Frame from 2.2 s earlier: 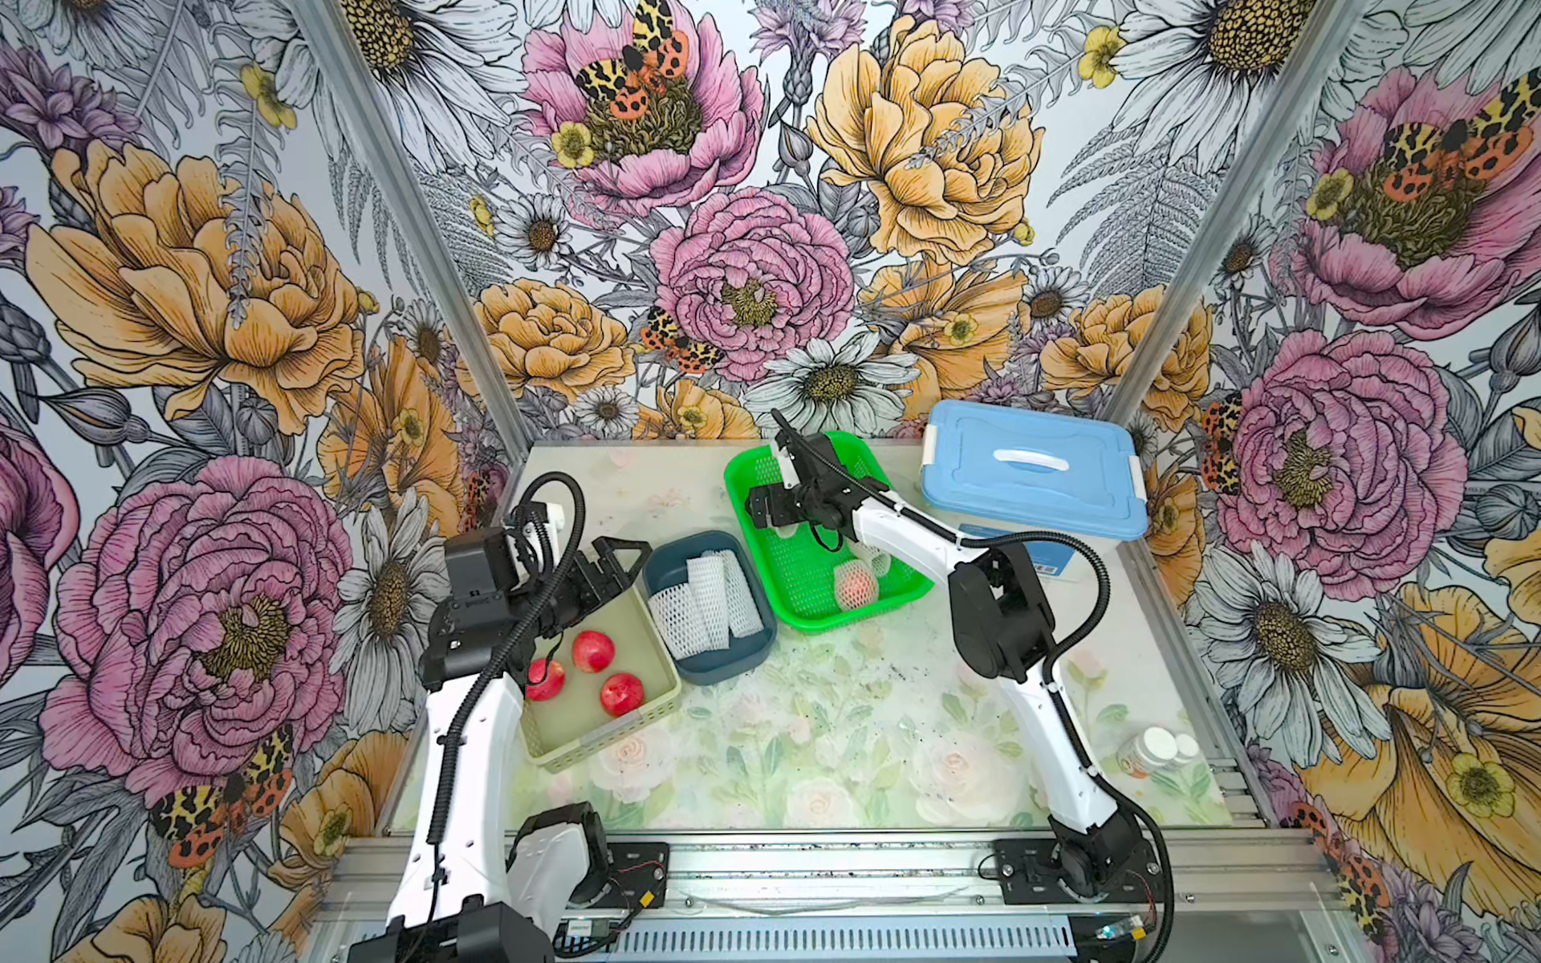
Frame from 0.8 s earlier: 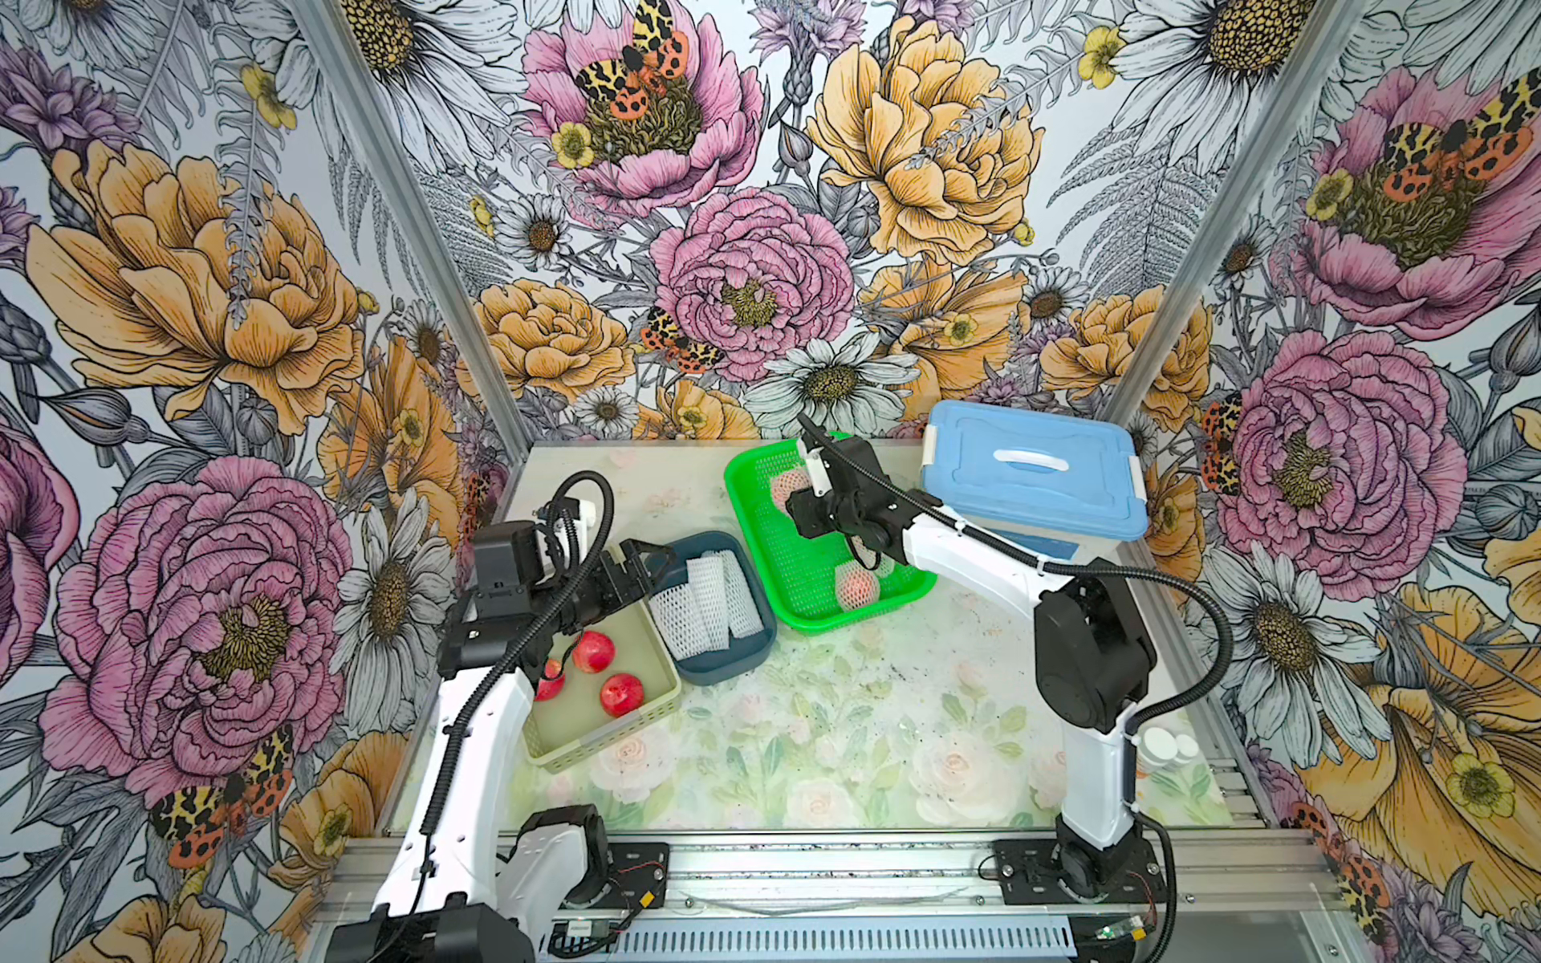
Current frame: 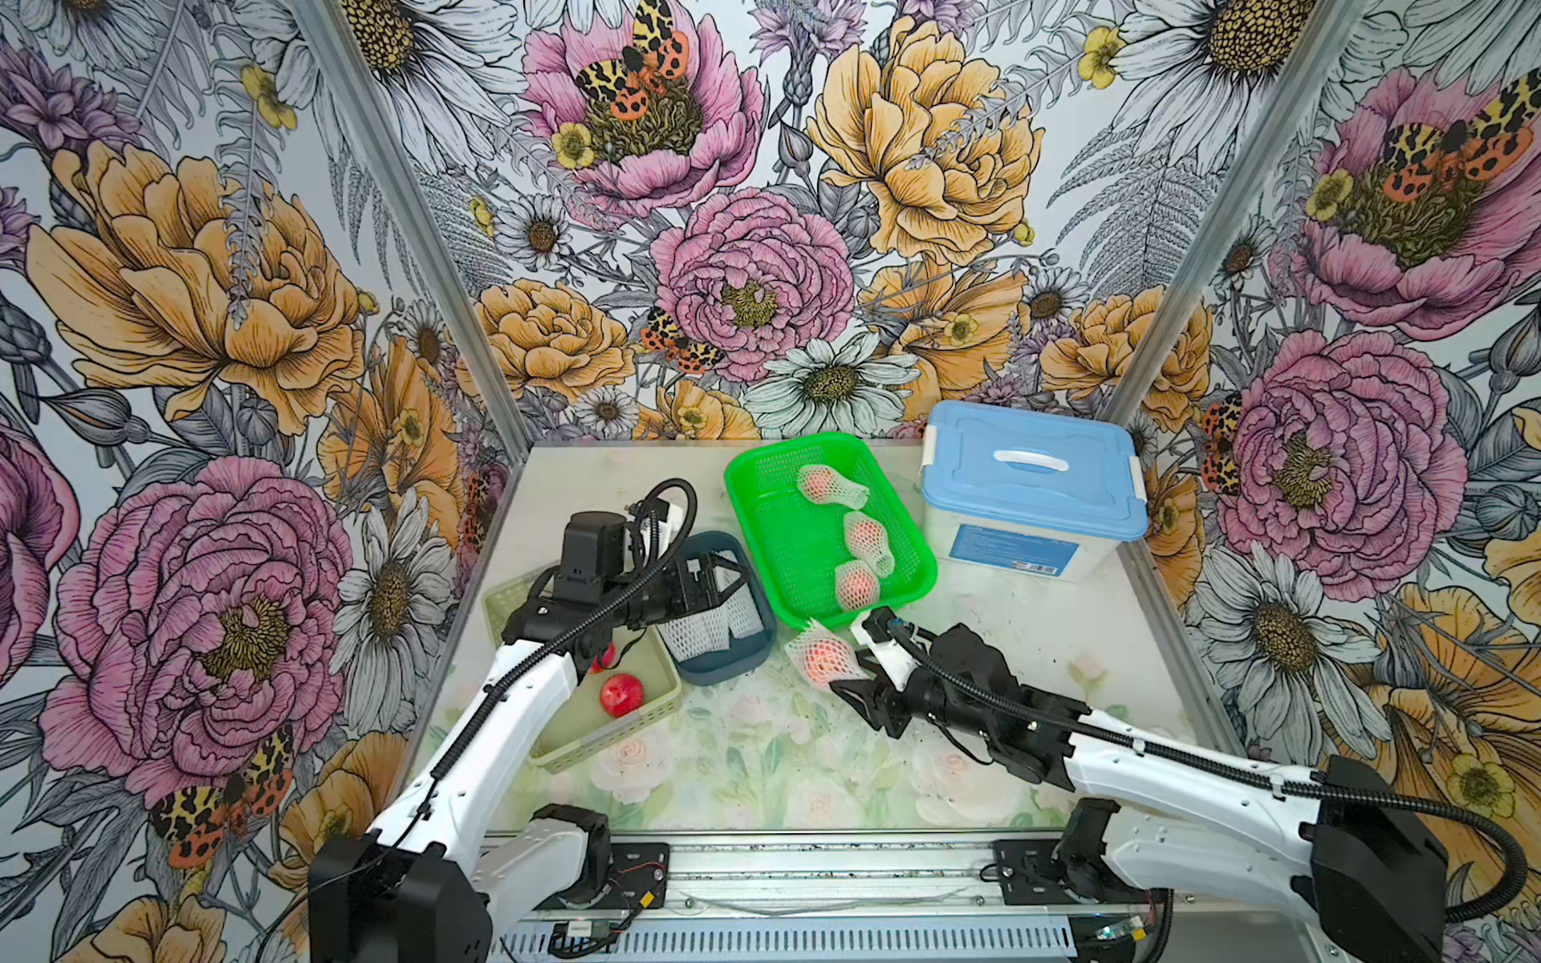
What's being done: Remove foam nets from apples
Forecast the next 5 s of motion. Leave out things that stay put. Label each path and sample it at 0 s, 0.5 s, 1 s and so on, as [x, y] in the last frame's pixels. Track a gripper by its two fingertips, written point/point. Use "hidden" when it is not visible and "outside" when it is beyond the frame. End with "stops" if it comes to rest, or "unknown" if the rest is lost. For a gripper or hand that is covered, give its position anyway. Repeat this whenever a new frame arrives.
red apple: [826, 660] [842, 719] [822, 739] [821, 749] [808, 750] [803, 754] [806, 746] [805, 742] [801, 742] stops
white foam net: [821, 657] [842, 719] [821, 738] [817, 744] [806, 746] [801, 751] [805, 745] [805, 742] stops
robot's left gripper: [708, 587]/[749, 573] [741, 686]/[784, 673] [753, 711]/[796, 694] [759, 710]/[802, 694] [759, 710]/[802, 694] [769, 710]/[798, 700] [769, 705]/[787, 699] [779, 721]/[792, 716] stops
robot's right gripper: [832, 683]/[852, 656] [851, 741]/[870, 715] [831, 759]/[848, 735] [829, 776]/[848, 748] [819, 780]/[830, 763] [825, 769]/[826, 767] [830, 766]/[837, 757] [820, 776]/[837, 750] [804, 773]/[827, 738] [801, 767]/[821, 734] [812, 758]/[820, 745]

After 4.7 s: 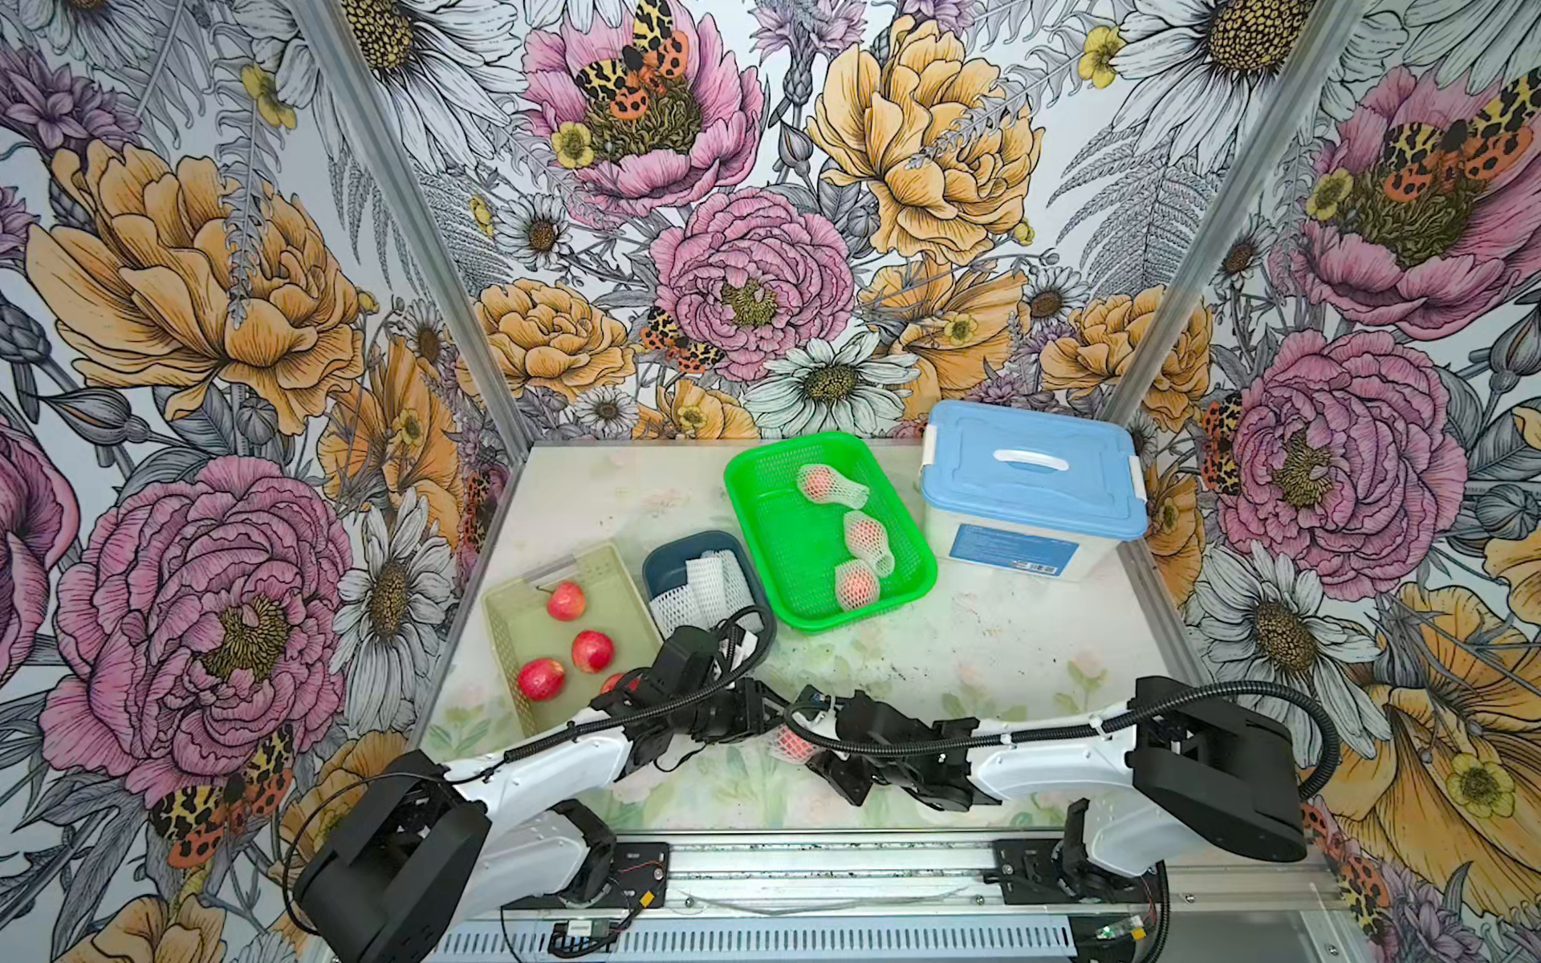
red apple: [797, 742] [792, 732] [819, 722] [817, 716] [815, 711] [814, 712] [812, 711] [809, 709] stops
white foam net: [797, 742] [795, 732] [819, 720] stops
robot's right gripper: [808, 764]/[822, 740] [811, 749]/[816, 742] [837, 741]/[839, 738] [834, 735]/[836, 732] [828, 733]/[830, 731] [826, 733]/[828, 730] [824, 733]/[825, 730] [818, 732]/[820, 729] stops

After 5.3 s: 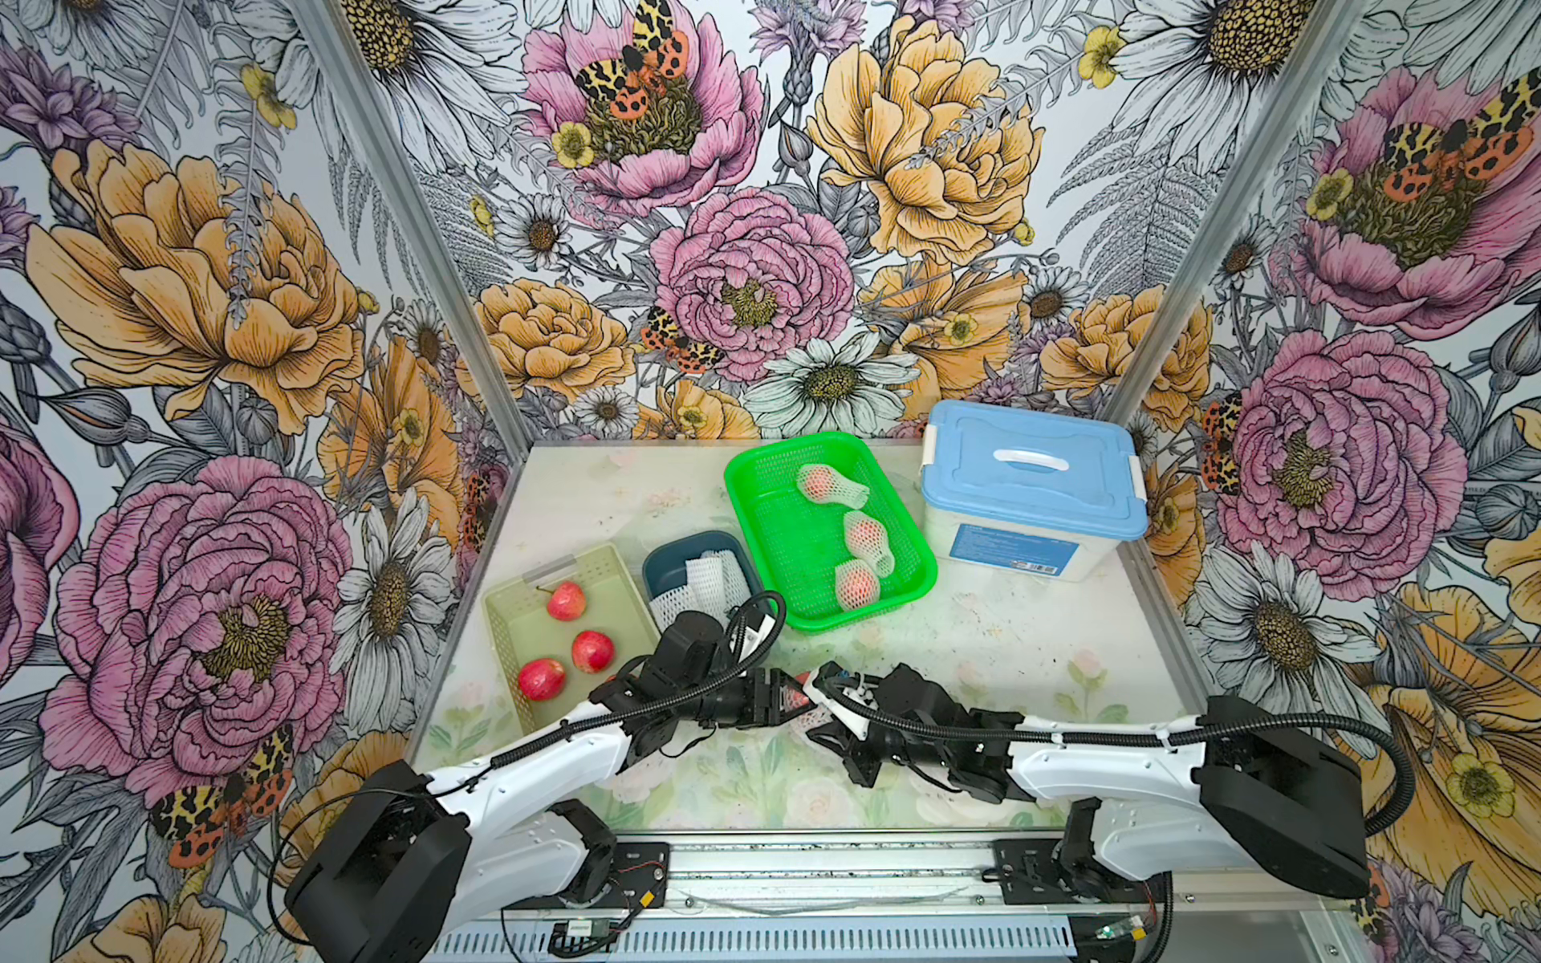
red apple: [802, 698] [794, 681] [778, 666] hidden hidden hidden hidden [602, 588] hidden hidden hidden
white foam net: [814, 708] [809, 701] [802, 696] [789, 679] [770, 650] [752, 622] [723, 596] [707, 583] [713, 586] [719, 591] [726, 599]
robot's left gripper: [796, 707]/[819, 703] [783, 689]/[807, 684] [770, 680]/[794, 674] [723, 656]/[748, 646] [641, 643]/[670, 621] [591, 614]/[618, 585] [582, 611]/[606, 578] [588, 607]/[614, 570] [661, 569]/[693, 545] [698, 571]/[711, 562] [699, 568]/[701, 567]
robot's right gripper: [808, 735]/[809, 732] [814, 736]/[816, 733] [817, 737]/[818, 734] [819, 736]/[821, 733] [816, 731]/[818, 728] [778, 664]/[780, 662] [714, 598]/[717, 597] [714, 616]/[734, 606] [707, 625]/[737, 610] [713, 630]/[743, 614] [741, 654]/[782, 629]

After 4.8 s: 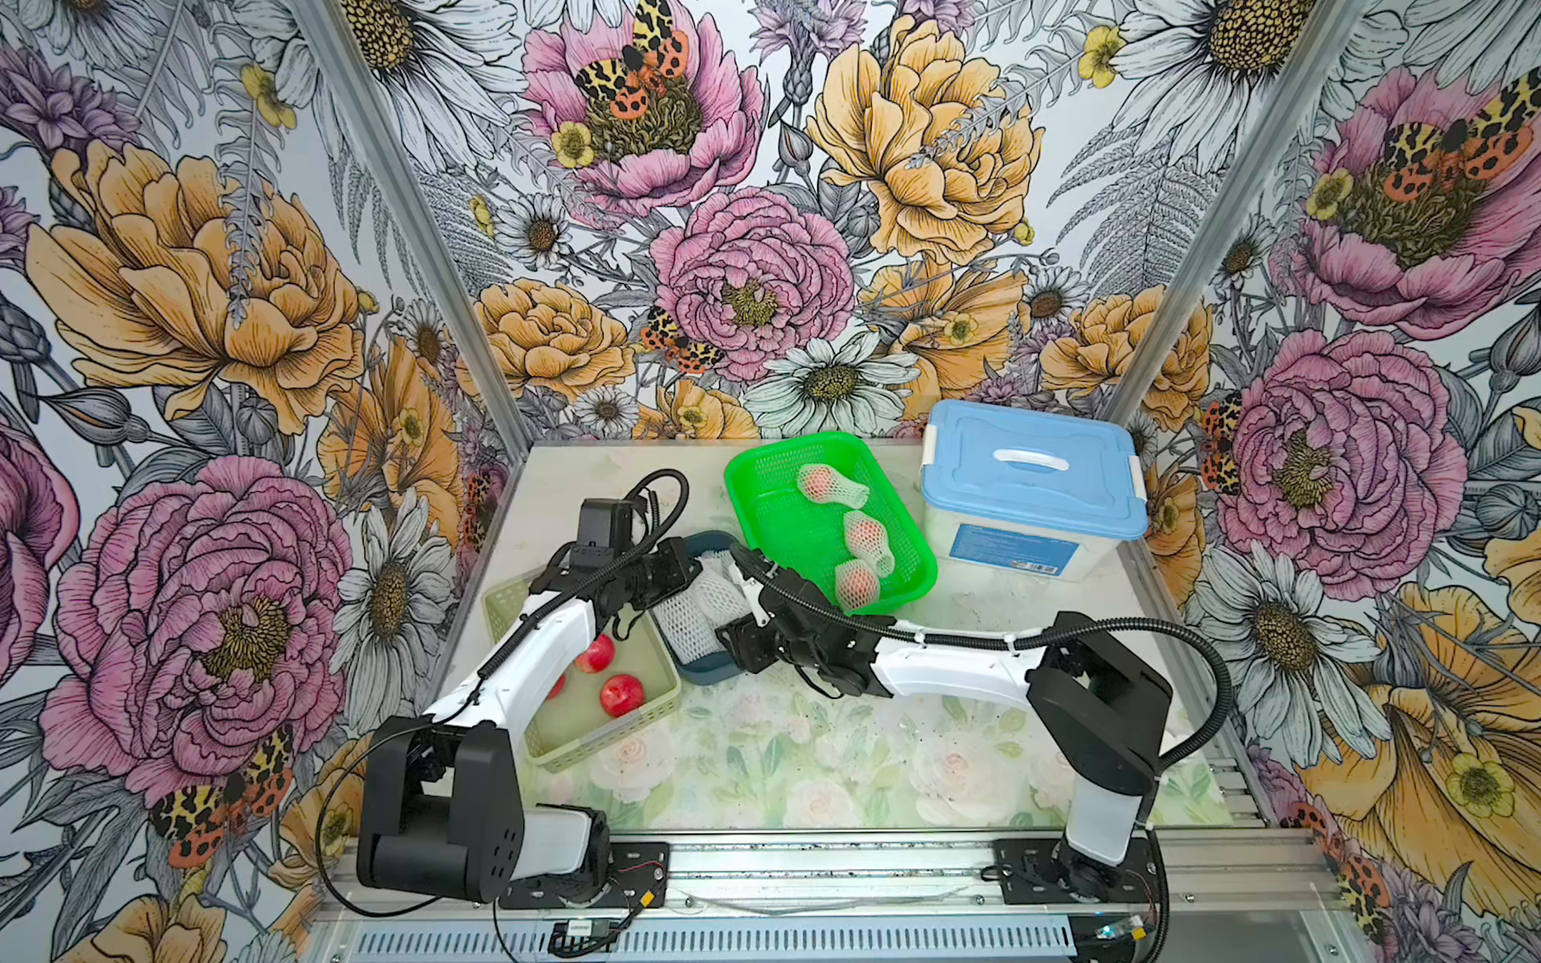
red apple: [864, 537] [864, 537] [864, 537] [864, 537] hidden hidden hidden [840, 486] [831, 583] [848, 715] hidden
white foam net: [869, 544] [869, 544] [869, 544] [869, 544] [869, 544] hidden hidden [838, 486] [828, 583] [843, 713] hidden
apple in white foam net: [828, 486] [828, 486] [828, 486] [828, 486] [828, 486] [828, 486] [824, 484] [814, 477] [787, 508] stops
robot's left gripper: [699, 568]/[700, 567] [702, 567]/[730, 555] [665, 556]/[715, 535] [636, 570]/[686, 548] [643, 585]/[689, 564] [645, 589]/[691, 569] [652, 590]/[698, 571] [660, 593]/[705, 575] [690, 598]/[734, 585] [733, 657]/[778, 647] [728, 706]/[771, 687]
robot's right gripper: [718, 632]/[748, 616] [788, 640]/[838, 615] [838, 559]/[894, 557] [831, 517]/[879, 518] [847, 533]/[894, 530] [844, 544]/[887, 539] [850, 537]/[882, 532] [838, 504]/[869, 497] [830, 610]/[859, 590] [846, 741]/[873, 714] [831, 755]/[869, 718]

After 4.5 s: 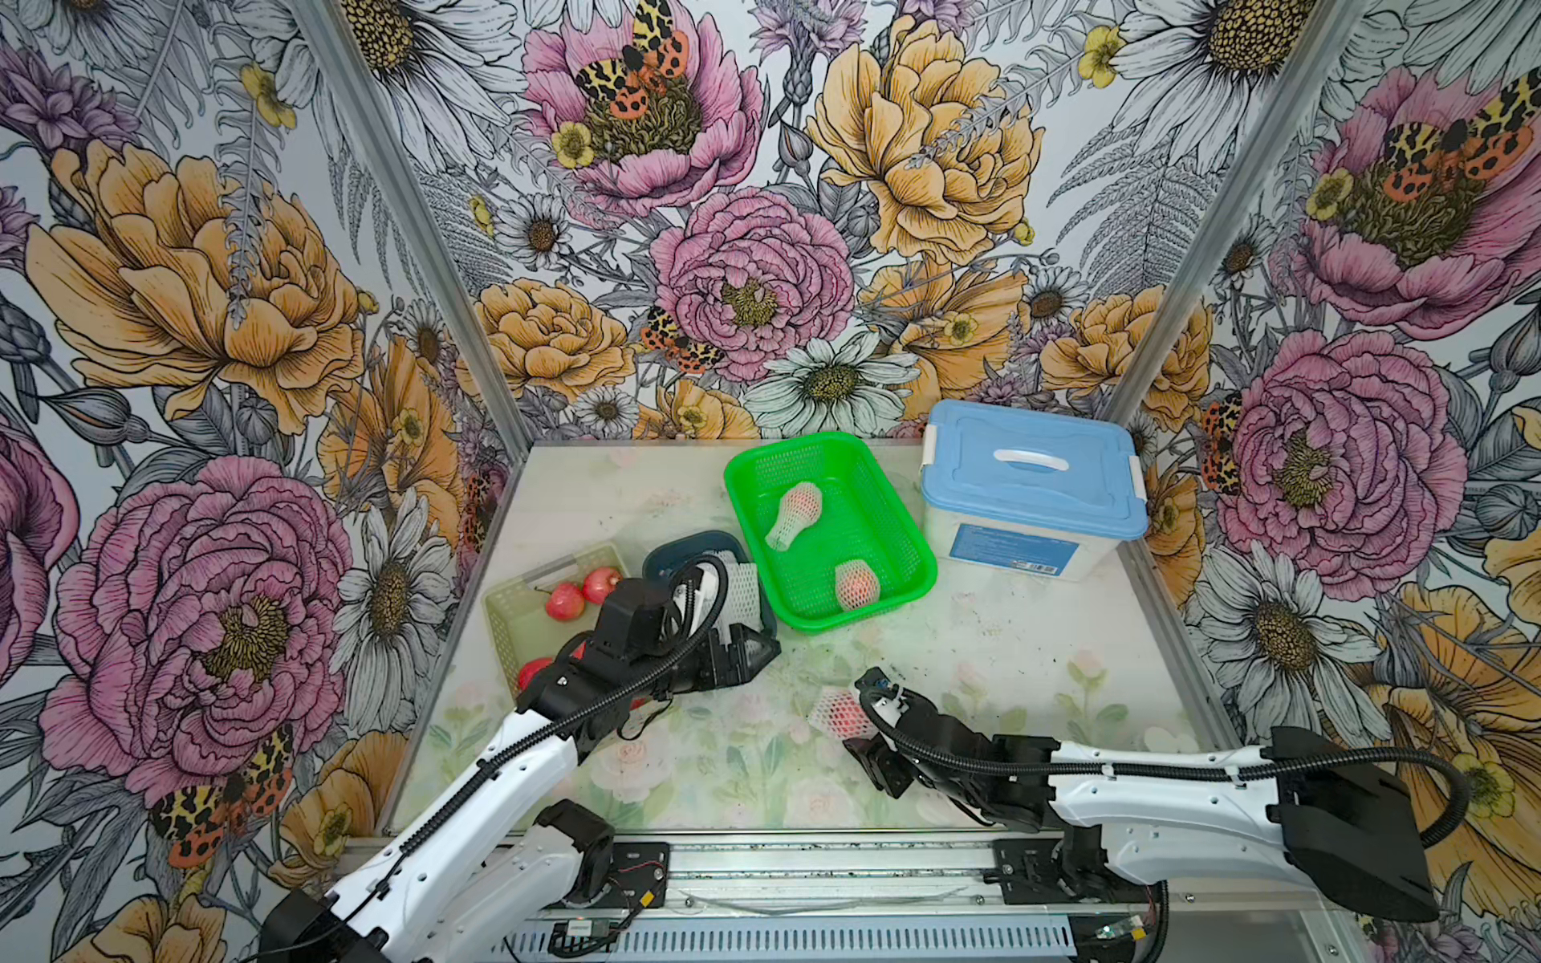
red apple: [848, 715] hidden hidden hidden hidden [816, 732] [810, 719] [816, 698] stops
white foam net: [843, 713] hidden hidden hidden hidden [814, 732] [810, 719] [816, 698] stops
robot's left gripper: [733, 657]/[778, 647] [728, 706]/[771, 687] [733, 700]/[776, 680] [727, 701]/[769, 680] [729, 704]/[770, 682] [736, 703]/[777, 682] [757, 694]/[774, 686] [780, 697]/[790, 693] [792, 684]/[798, 682] [798, 686]/[809, 683] [791, 688]/[814, 683]
robot's right gripper: [846, 741]/[873, 714] [831, 755]/[869, 718] [826, 760]/[865, 713] [831, 774]/[856, 736] [837, 767]/[851, 743] [834, 754]/[835, 752] [840, 739]/[842, 737] [832, 724]/[834, 722] stops

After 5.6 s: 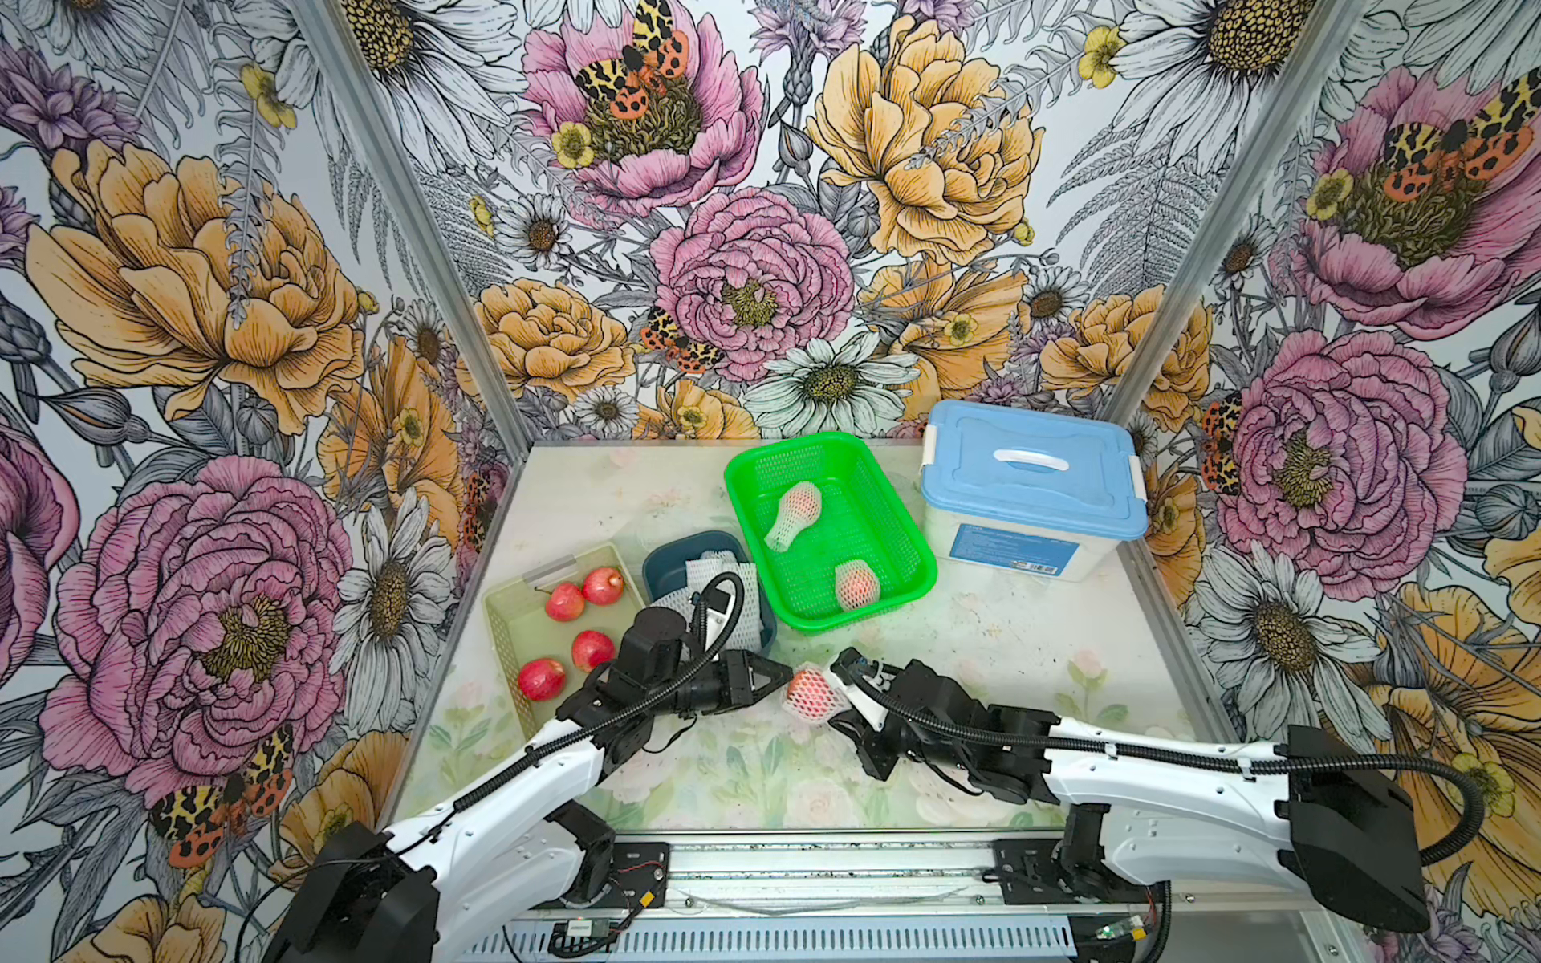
red apple: [809, 693] [819, 701] [821, 705] [821, 703] [812, 691] [803, 678] [794, 664] [783, 657] [774, 657] stops
robot's left gripper: [782, 678]/[792, 675] [792, 687]/[804, 684] [801, 692]/[816, 689] [802, 694]/[822, 690] [808, 699]/[832, 696] [804, 686]/[825, 683] [792, 678]/[815, 674] [780, 669]/[804, 665] [766, 662]/[791, 657] stops

